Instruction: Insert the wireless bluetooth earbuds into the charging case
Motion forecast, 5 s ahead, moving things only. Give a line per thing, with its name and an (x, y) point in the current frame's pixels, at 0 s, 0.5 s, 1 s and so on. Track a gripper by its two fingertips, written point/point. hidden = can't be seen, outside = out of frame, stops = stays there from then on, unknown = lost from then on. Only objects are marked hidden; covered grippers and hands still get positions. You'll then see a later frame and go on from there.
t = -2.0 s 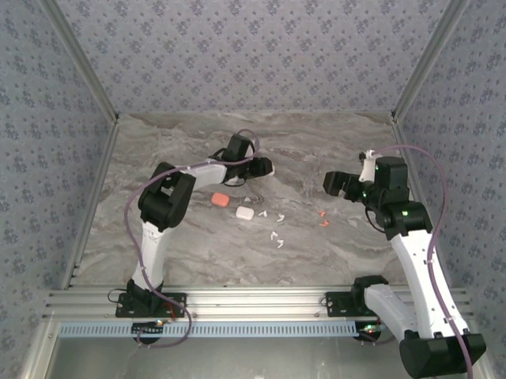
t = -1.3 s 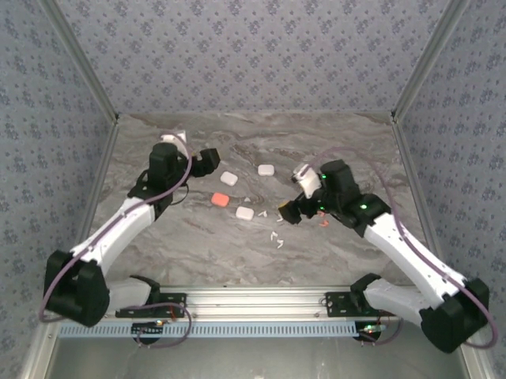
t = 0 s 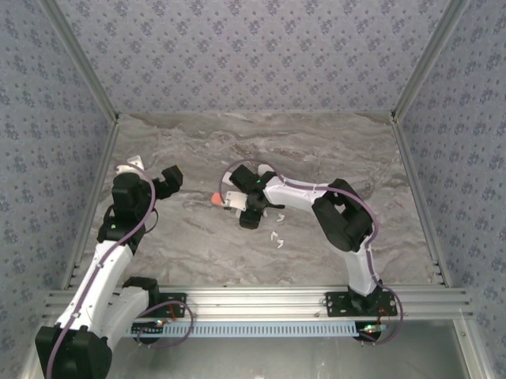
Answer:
white charging case: (245, 213) (246, 211) (249, 179) (247, 182) (247, 182) (248, 182) (254, 177) (259, 172) stops
robot's left gripper: (149, 177)/(174, 168) (158, 180)/(181, 172) (203, 183)/(216, 182) (232, 188)/(241, 190) (244, 189)/(248, 190) (247, 188)/(248, 189) (252, 179)/(253, 182) (260, 171)/(261, 175) (262, 173)/(263, 177) (262, 171)/(263, 175) (261, 177)/(263, 181)
robot's right gripper: (247, 223)/(251, 207) (250, 215)/(252, 206) (255, 194)/(257, 183) (252, 194)/(254, 182) (250, 195)/(252, 183) (251, 197)/(257, 174) (275, 182)/(294, 158) (272, 180)/(290, 158) (270, 173)/(289, 152) (272, 167)/(291, 146) (284, 164)/(306, 146)

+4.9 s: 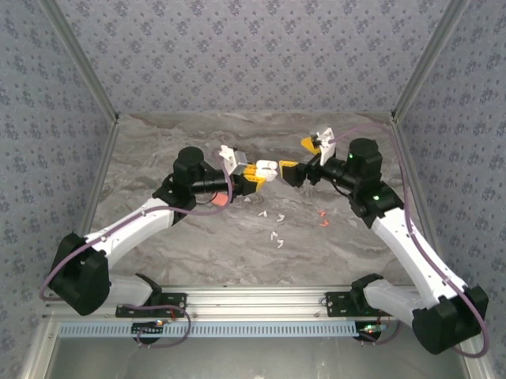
white charging case: (266, 171) (247, 177) (230, 171) (227, 171) (227, 172) (229, 174) (238, 175) (252, 176) (261, 176) stops
white earbud: (281, 218) (281, 218) (281, 218) (281, 218) (281, 218) hidden hidden hidden (267, 172) (263, 174) (260, 176)
robot's left gripper: (263, 174)/(265, 179) (244, 181)/(246, 185) (226, 175)/(229, 178) (226, 175)/(228, 179) (226, 177)/(229, 180) (226, 178)/(229, 182) (240, 180)/(242, 183) (257, 180)/(258, 183) stops
robot's right gripper: (280, 162)/(301, 144) (286, 182)/(304, 180) (278, 208)/(291, 207) (277, 214)/(287, 213) (277, 216)/(285, 215) (281, 212)/(286, 211) (291, 181)/(296, 178) (285, 162)/(289, 157) (272, 164)/(275, 159) (270, 170)/(273, 165) (268, 174)/(271, 168)

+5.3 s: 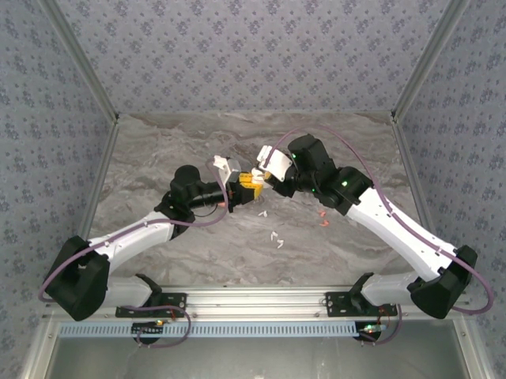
white charging case: (262, 177) (262, 177) (259, 176) (243, 169) (228, 163) (222, 161) (221, 162) (221, 163) (226, 168) (232, 174) (249, 179)
white earbud: (260, 176) (260, 177) (256, 176) (241, 171) (226, 166) (219, 164) (219, 165) (219, 166) (224, 170) (229, 175) (246, 180)
white earbud: (263, 213) (263, 213) (263, 213) (263, 213) (263, 213) hidden hidden hidden hidden hidden (256, 174)
robot's left gripper: (260, 181)/(262, 185) (260, 181)/(261, 185) (260, 180)/(261, 184) (256, 175)/(258, 179) (227, 163)/(230, 166) (221, 166)/(224, 169) (221, 167)/(224, 170) (221, 169)/(224, 171) (220, 169)/(224, 171) (231, 177)/(234, 180) (252, 184)/(254, 187)
robot's right gripper: (267, 175)/(270, 169) (265, 177)/(269, 170) (261, 175)/(270, 161) (280, 162)/(295, 153) (271, 200)/(282, 196) (263, 212)/(274, 210) (260, 209)/(269, 208) (261, 211)/(268, 210) (263, 212)/(267, 211) (273, 184)/(277, 182) (265, 163)/(269, 158)

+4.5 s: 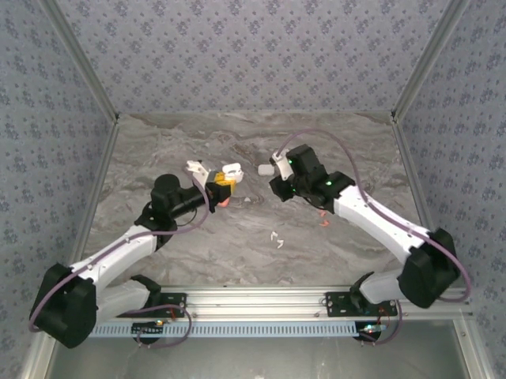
white charging case: (232, 174) (249, 179) (255, 182) (255, 182) (255, 182) (257, 178) (259, 174) (260, 170) stops
white earbud: (229, 175) (246, 180) hidden hidden hidden hidden hidden (257, 171) (257, 171) (258, 171) hidden
robot's left gripper: (231, 178)/(234, 181) (252, 184)/(254, 187) (254, 185)/(256, 189) (254, 184)/(256, 188) (254, 184)/(256, 188) (254, 184)/(256, 188) (256, 177)/(258, 181) (259, 174)/(261, 178) stops
robot's right gripper: (273, 184)/(277, 182) (265, 163)/(269, 158) (255, 173)/(258, 168) (253, 177)/(256, 172) (252, 180)/(255, 175) (253, 179)/(261, 167) (274, 169)/(292, 157) (265, 163)/(282, 153) (259, 167)/(276, 157) (261, 166)/(275, 156) (257, 172)/(267, 163)

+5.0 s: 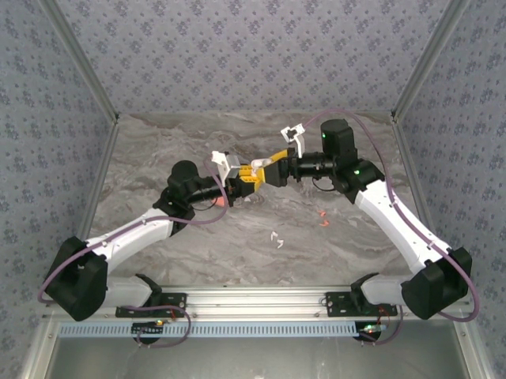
white charging case: (262, 169) (263, 173) (263, 177) (263, 189) (266, 194) (270, 190) stops
robot's left gripper: (260, 173)/(262, 178) (261, 175)/(263, 180) (259, 175)/(261, 179) (259, 195)/(262, 195) (266, 195)/(269, 194) (266, 192)/(276, 190) (242, 192)/(263, 190) (220, 178)/(242, 175) (193, 176)/(212, 169) (169, 183)/(188, 172) (163, 193)/(180, 179)
robot's right gripper: (257, 172)/(267, 163) (261, 177)/(270, 167) (282, 167)/(305, 160) (323, 163)/(351, 168) (328, 169)/(356, 178) (329, 173)/(357, 183) (333, 175)/(361, 185) (335, 174)/(360, 186) (309, 180)/(336, 184) (267, 193)/(293, 185) (236, 206)/(256, 191)

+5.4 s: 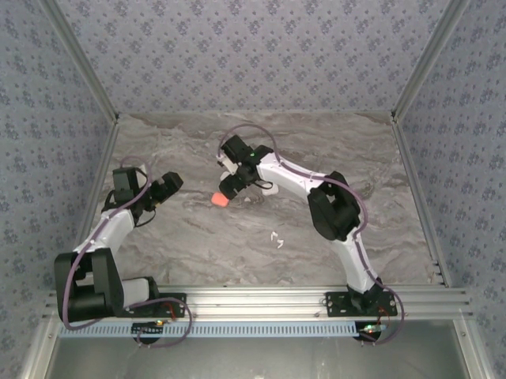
white charging case: (229, 178) hidden hidden hidden (243, 179) (244, 177) (247, 175) (247, 174) (248, 173) stops
robot's left gripper: (163, 195)/(180, 180) (163, 196)/(180, 182) (163, 198)/(180, 183) (171, 195)/(185, 183) (207, 177)/(216, 172) (232, 182)/(239, 179) (242, 183)/(246, 182) (245, 182)/(247, 182) (243, 172)/(245, 173) (249, 174)/(251, 178) (250, 174)/(252, 178)
robot's right gripper: (229, 191)/(247, 176) (228, 188)/(242, 175) (229, 185)/(237, 177) (236, 182)/(242, 175) (246, 184)/(252, 174) (248, 185)/(254, 175) (247, 184)/(253, 174) (247, 186)/(253, 176) (257, 183)/(275, 163) (265, 178)/(282, 161) (258, 177)/(274, 160)

